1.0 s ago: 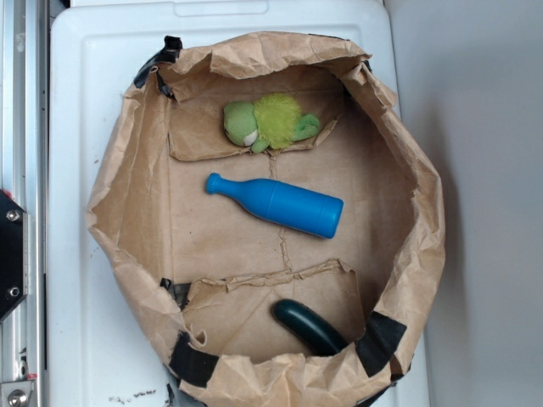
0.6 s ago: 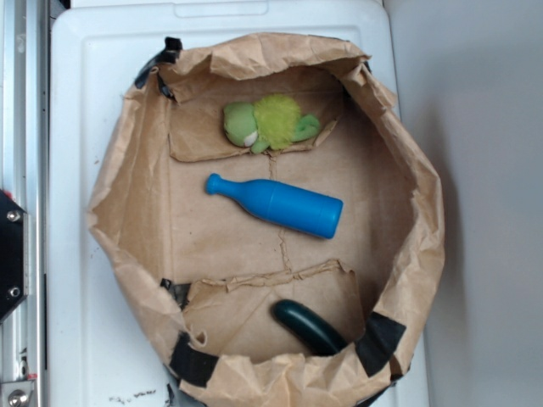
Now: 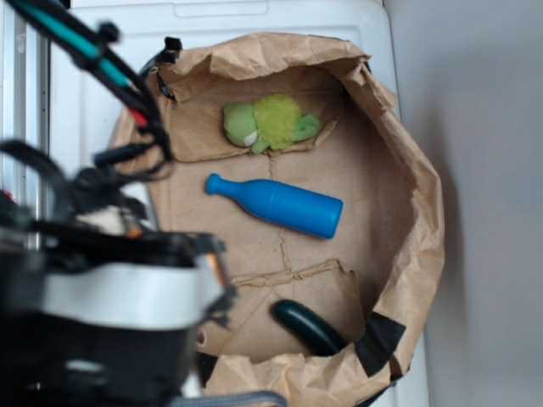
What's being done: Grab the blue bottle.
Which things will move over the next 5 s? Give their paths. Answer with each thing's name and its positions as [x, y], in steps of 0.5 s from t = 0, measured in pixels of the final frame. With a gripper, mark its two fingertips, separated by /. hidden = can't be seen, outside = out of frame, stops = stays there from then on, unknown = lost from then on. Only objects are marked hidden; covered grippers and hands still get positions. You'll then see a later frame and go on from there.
blue plastic bottle: [281, 205] hidden hidden hidden hidden [234, 245] [227, 218] [224, 207] stops
dark green cucumber: [312, 331] [312, 331] [312, 331] [312, 331] [315, 327] [321, 319] stops
black robot gripper: [140, 360]/[140, 216] [267, 299]/[262, 173] [281, 288]/[277, 172] [300, 278]/[294, 174] [325, 264]/[309, 168] [313, 270]/[299, 176] [274, 241]/[258, 150] [250, 223]/[232, 143] [233, 187]/[204, 119] [231, 194]/[209, 116] [222, 216]/[228, 130]

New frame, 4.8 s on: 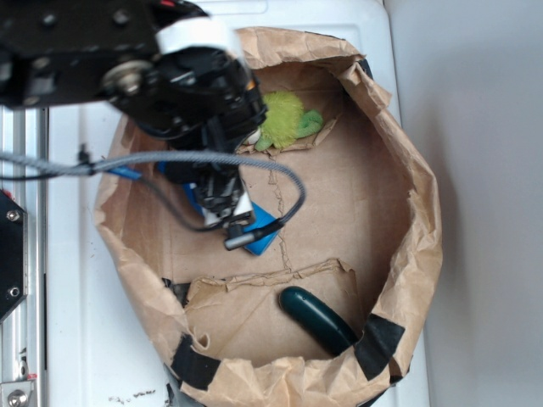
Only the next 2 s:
black robot gripper: [229, 199]/[212, 114] [211, 242]/[251, 153] [210, 233]/[259, 153] [220, 232]/[258, 166] [226, 231]/[258, 174]

